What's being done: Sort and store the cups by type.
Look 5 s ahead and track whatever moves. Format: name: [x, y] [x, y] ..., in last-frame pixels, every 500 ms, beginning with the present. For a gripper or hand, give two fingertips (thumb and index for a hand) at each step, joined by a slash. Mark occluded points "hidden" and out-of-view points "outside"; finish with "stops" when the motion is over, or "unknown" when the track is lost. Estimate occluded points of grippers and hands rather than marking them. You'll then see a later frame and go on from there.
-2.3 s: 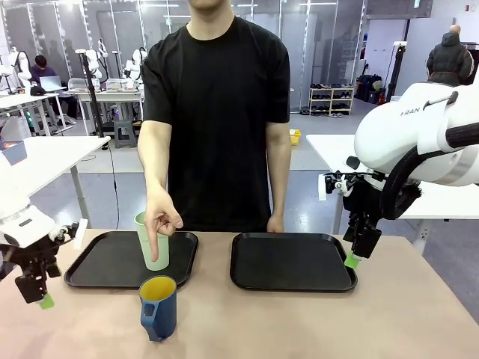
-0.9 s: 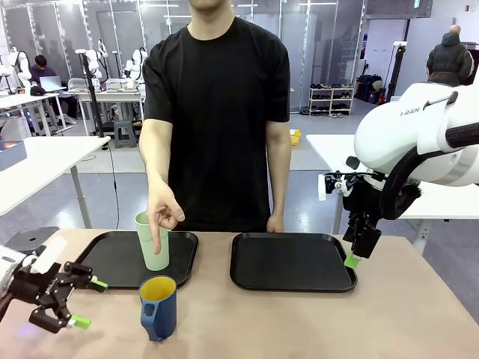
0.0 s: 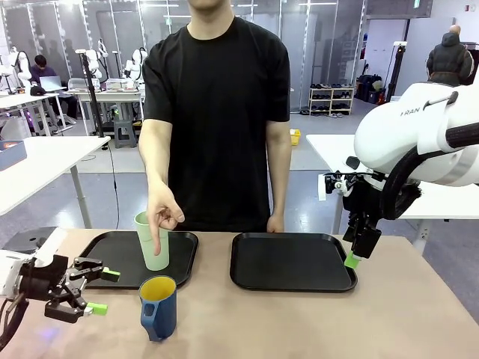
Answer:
blue mug with yellow inside: [158, 307] [158, 307] [158, 307] [158, 307] [158, 307] [158, 307] [158, 307] [160, 306] [165, 303] [172, 295] [176, 290]
hand on the left: [181, 220]/[157, 254] [184, 221]/[160, 256] [186, 221]/[163, 256] [188, 221]/[165, 256] [189, 221]/[168, 256] [190, 221]/[168, 256] [190, 221]/[168, 256] [190, 221]/[168, 257] [187, 224]/[169, 254] [178, 232]/[170, 248] [175, 235]/[170, 246]
robot's left gripper: [106, 310]/[119, 279] [105, 310]/[117, 278] [109, 316]/[122, 285] [124, 319]/[137, 289] [136, 323]/[149, 294] [146, 324]/[160, 295] [156, 325]/[170, 296] [165, 323]/[179, 297] [174, 320]/[182, 307] [177, 319]/[188, 297] [190, 302]/[199, 279]

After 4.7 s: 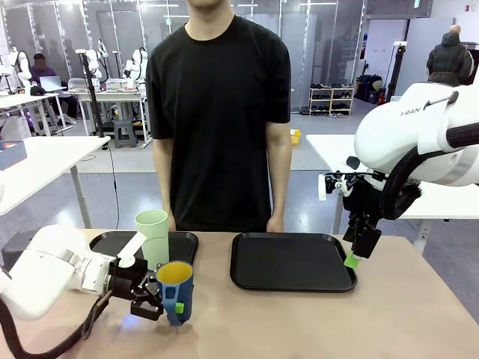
blue mug with yellow inside: [175, 292] [176, 289] [177, 286] [217, 269] [239, 260] [257, 253] [270, 247] [268, 251] stops
robot's left gripper: [186, 310]/[195, 288] [189, 303]/[198, 280] [189, 305]/[198, 281] [231, 287]/[232, 266] [272, 259]/[266, 242] [287, 259]/[280, 243] [284, 260]/[277, 244] [281, 264]/[274, 248] [279, 265]/[270, 245] [280, 271]/[270, 249] [280, 269]/[271, 248]

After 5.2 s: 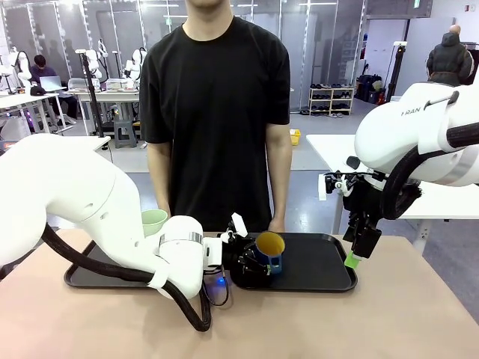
robot's left gripper: [280, 269]/[270, 248] [277, 266]/[267, 246] [274, 268]/[264, 247] [265, 262]/[255, 240] [265, 269]/[254, 247] [255, 267]/[244, 244] [246, 282]/[235, 256] [236, 296]/[225, 268] stops

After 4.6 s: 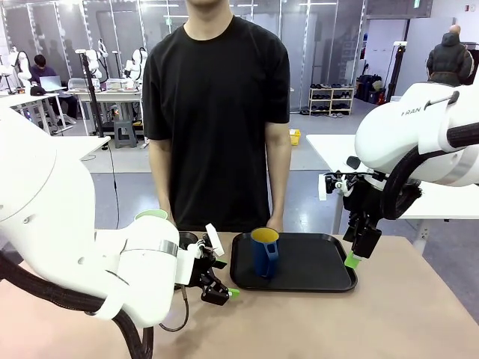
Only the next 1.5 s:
hand on the left: [176, 230]/[171, 242] [174, 230]/[168, 242] [170, 230]/[165, 242] [166, 230]/[162, 242]
hand on the right: [268, 238]/[274, 248] [266, 237]/[272, 248] [263, 237]/[269, 247] [257, 236]/[263, 247]

